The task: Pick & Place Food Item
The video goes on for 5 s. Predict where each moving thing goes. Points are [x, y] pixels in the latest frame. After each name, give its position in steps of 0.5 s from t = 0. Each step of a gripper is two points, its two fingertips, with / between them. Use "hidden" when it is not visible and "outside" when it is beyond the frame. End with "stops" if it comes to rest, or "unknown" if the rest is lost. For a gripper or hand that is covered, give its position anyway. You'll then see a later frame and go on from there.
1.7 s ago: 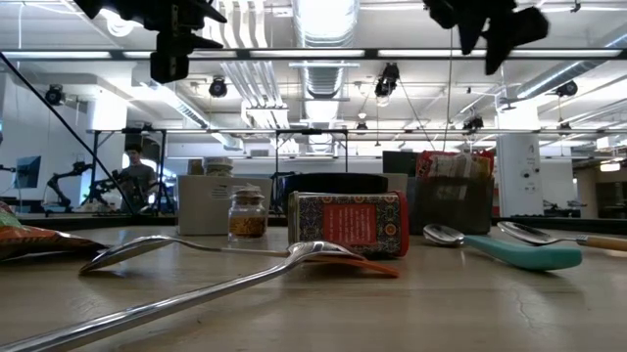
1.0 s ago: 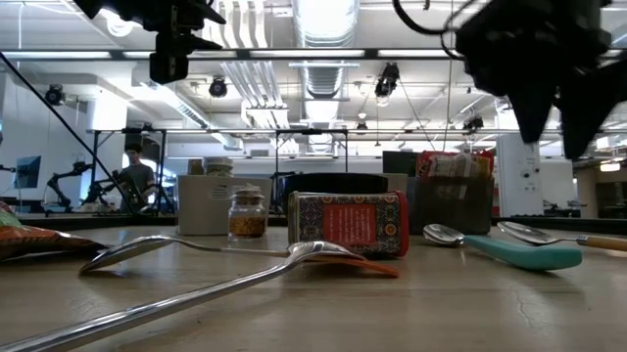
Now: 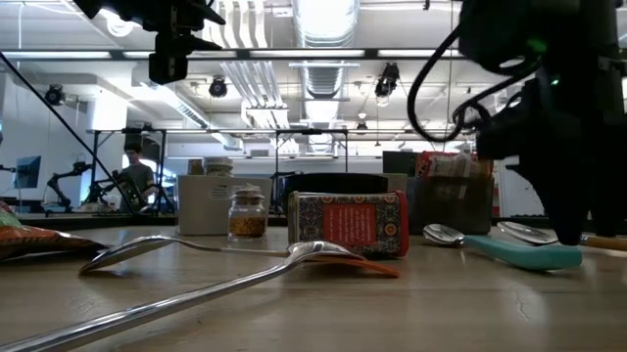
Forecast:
wooden-handled spoon: [576, 240] [567, 240] [556, 208] [475, 124] [391, 107] [347, 127] hidden hidden hidden hidden hidden
robot's right gripper: [571, 247]/[608, 240] [590, 262]/[600, 257] [584, 232]/[587, 231] [469, 103]/[471, 104] [350, 90]/[352, 92] [333, 154]/[335, 155] [337, 200]/[339, 201] [342, 205]/[346, 206] [345, 216]/[349, 217] [341, 215]/[345, 216] [333, 211]/[348, 215]

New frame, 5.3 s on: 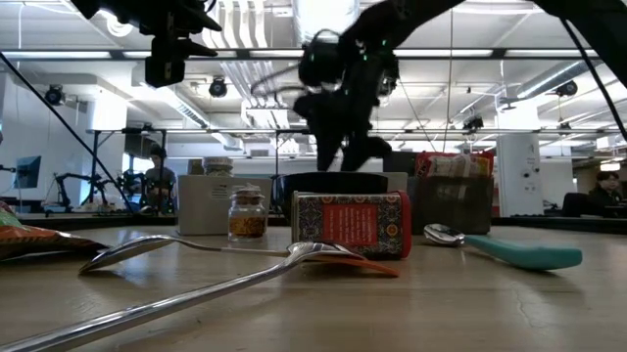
robot's left gripper: [216, 55]/[219, 32] [215, 55]/[219, 32] [215, 56]/[218, 32] [215, 55]/[218, 32] [213, 51]/[216, 26] [213, 50]/[216, 26] [213, 50]/[217, 26] [213, 49]/[217, 25] [217, 40]/[219, 14] outside outside
robot's right gripper: [320, 175]/[337, 184] [349, 85]/[367, 99] [487, 54]/[516, 69] outside outside outside outside outside outside [448, 6]/[465, 51] outside

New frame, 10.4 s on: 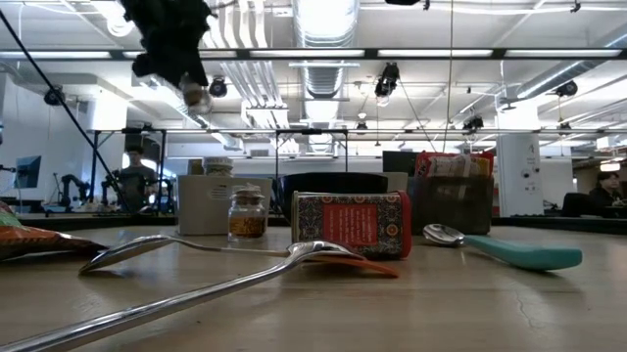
small glass spice jar: [196, 96] [196, 123] [196, 150] [195, 167] hidden hidden hidden hidden hidden hidden hidden
robot's left gripper: [194, 95]/[203, 87] [198, 136]/[205, 131] [201, 152]/[205, 151] [198, 162]/[191, 164] [204, 174]/[192, 176] [202, 188]/[188, 191] [202, 198]/[191, 200] [199, 203]/[190, 204] [196, 201]/[185, 202] [183, 174]/[180, 167] [166, 131]/[171, 105]
robot's right gripper: outside outside outside outside outside outside outside outside outside outside outside/[406, 4]

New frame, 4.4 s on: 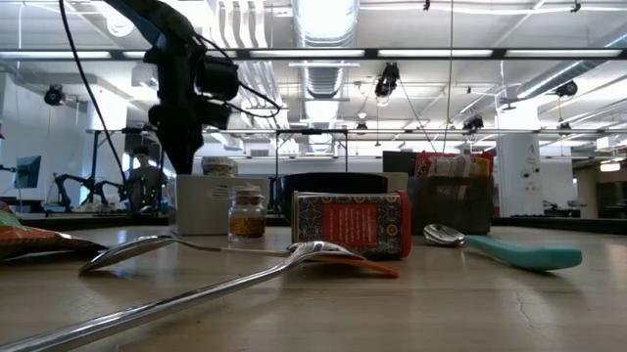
orange snack packet: [31, 242] [31, 242] [31, 242] [31, 242] [31, 242] [31, 242] [28, 242] [21, 243] [25, 236] [73, 193] [120, 151]
robot's left gripper: [187, 180]/[182, 176] [172, 142]/[179, 119] [128, 121]/[129, 95] [65, 177]/[74, 155] outside/[3, 178] outside outside outside outside outside outside
robot's right gripper: outside outside/[408, 1] outside/[405, 8] outside/[407, 3] stops

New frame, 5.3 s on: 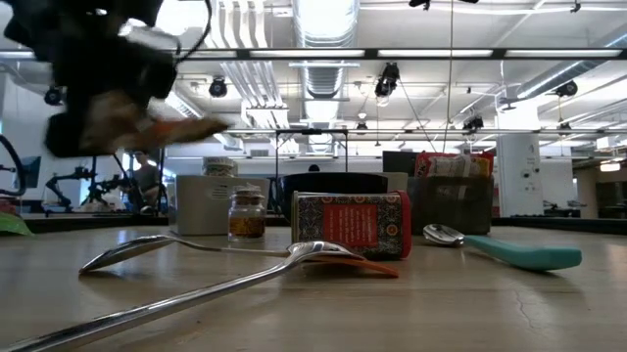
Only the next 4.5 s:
orange snack packet: [149, 125] [204, 84] [260, 42] [315, 1] [327, 0] [351, 1] [355, 1] hidden hidden [333, 2]
robot's left gripper: [143, 135]/[144, 132] [259, 39]/[260, 36] [310, 3]/[310, 0] outside outside outside outside outside outside outside
robot's right gripper: outside/[410, 6] outside/[344, 6] outside/[327, 3] outside outside outside outside outside outside outside

